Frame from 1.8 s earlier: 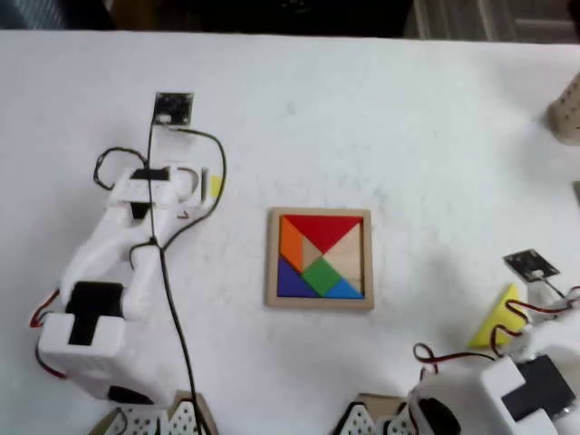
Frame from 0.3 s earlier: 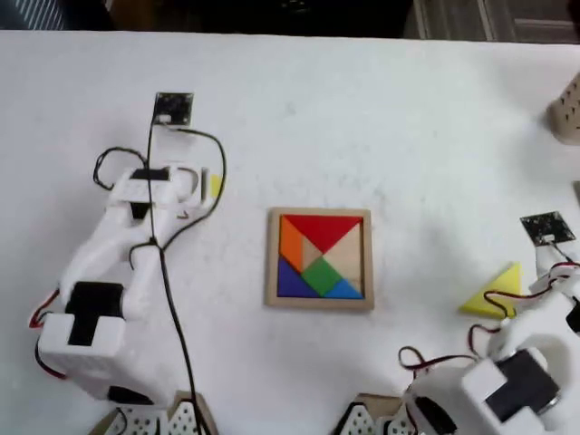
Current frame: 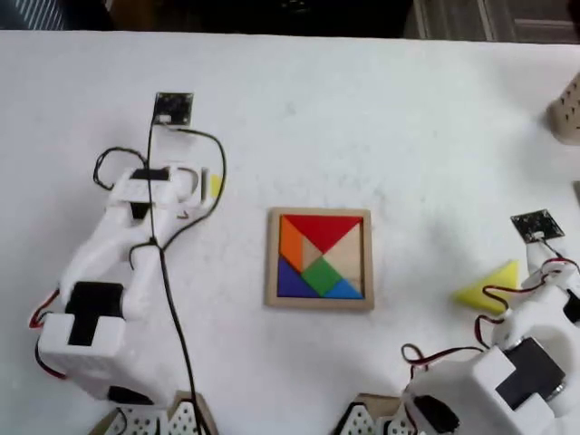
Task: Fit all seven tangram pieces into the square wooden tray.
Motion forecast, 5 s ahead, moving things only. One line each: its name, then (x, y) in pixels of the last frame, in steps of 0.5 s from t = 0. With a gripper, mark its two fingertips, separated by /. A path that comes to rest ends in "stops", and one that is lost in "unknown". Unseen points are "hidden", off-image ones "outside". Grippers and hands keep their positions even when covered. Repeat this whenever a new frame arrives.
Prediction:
large yellow triangle piece: (493, 291) (467, 266) (463, 257) (463, 257) (463, 258) (458, 260) (450, 264) (450, 266) (454, 268) (450, 273) (450, 273)
right gripper: (508, 306)/(523, 297) (472, 281)/(487, 270) (456, 266)/(470, 256) (455, 268)/(470, 254) (450, 273)/(471, 252) (445, 279)/(466, 254) (438, 277)/(458, 251) (433, 269)/(456, 245) (432, 283)/(455, 253) (430, 293)/(450, 263) (430, 292)/(450, 262)

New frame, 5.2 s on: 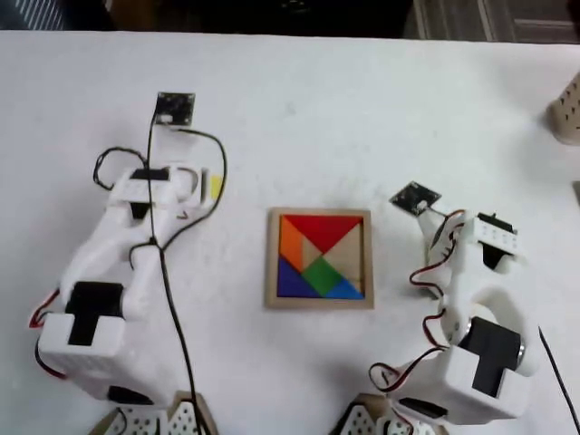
large yellow triangle piece: (450, 273) (445, 275) (443, 274) (442, 274) (443, 274) (445, 271) (438, 262) (435, 258) (422, 253) (397, 243) (374, 236)
right gripper: (430, 292)/(450, 262) (426, 291)/(447, 261) (423, 290)/(445, 259) (424, 291)/(446, 259) (425, 289)/(448, 258) (430, 286)/(453, 257) (435, 281)/(455, 257) (437, 276)/(454, 255) (419, 267)/(436, 250) (390, 253)/(412, 240) (363, 247)/(391, 236)

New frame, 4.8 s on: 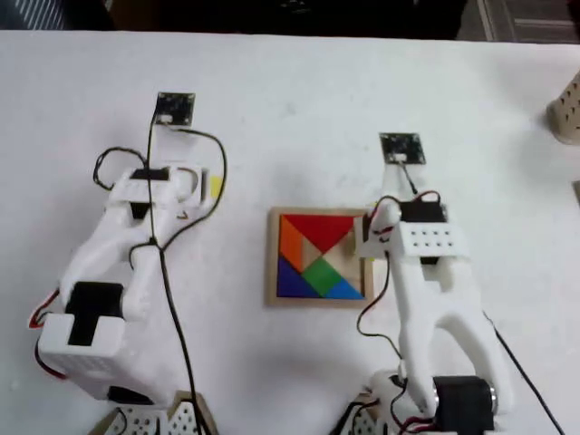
large yellow triangle piece: (381, 237) (364, 234) (363, 233) (363, 233) (363, 233) (365, 234) (368, 238) (374, 246) (371, 246) (367, 247) (362, 249)
left gripper: (188, 188)/(176, 188) (188, 188)/(176, 188) (188, 188)/(176, 188) (199, 212)/(188, 208) (295, 225)/(284, 218) (340, 236)/(331, 227) (364, 241)/(355, 232) (355, 239)/(346, 230) (354, 241)/(345, 232) (353, 242)/(344, 234) (352, 246)/(343, 238)
right gripper: (371, 247)/(396, 236) (352, 247)/(384, 237) (393, 237)/(420, 238) (395, 231)/(422, 236) (431, 234)/(456, 242) (435, 234)/(459, 243) (433, 234)/(457, 243) (425, 235)/(449, 242) (422, 235)/(447, 242) stops

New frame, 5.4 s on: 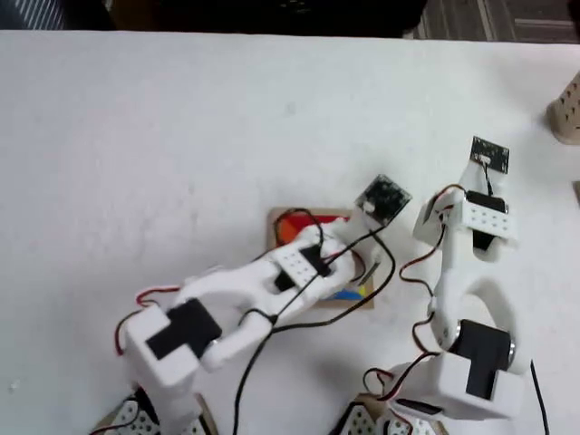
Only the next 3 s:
left gripper: (353, 256)/(344, 248) (325, 245)/(315, 238) (230, 232)/(218, 229) (166, 252)/(154, 252) (159, 276)/(148, 276) (159, 289)/(148, 287) (159, 301)/(148, 297)
right gripper: (419, 236)/(443, 242) (414, 239)/(438, 244) (396, 257)/(420, 257) (378, 294)/(400, 288) (373, 313)/(394, 305) (373, 316)/(394, 308) (373, 319)/(393, 311)

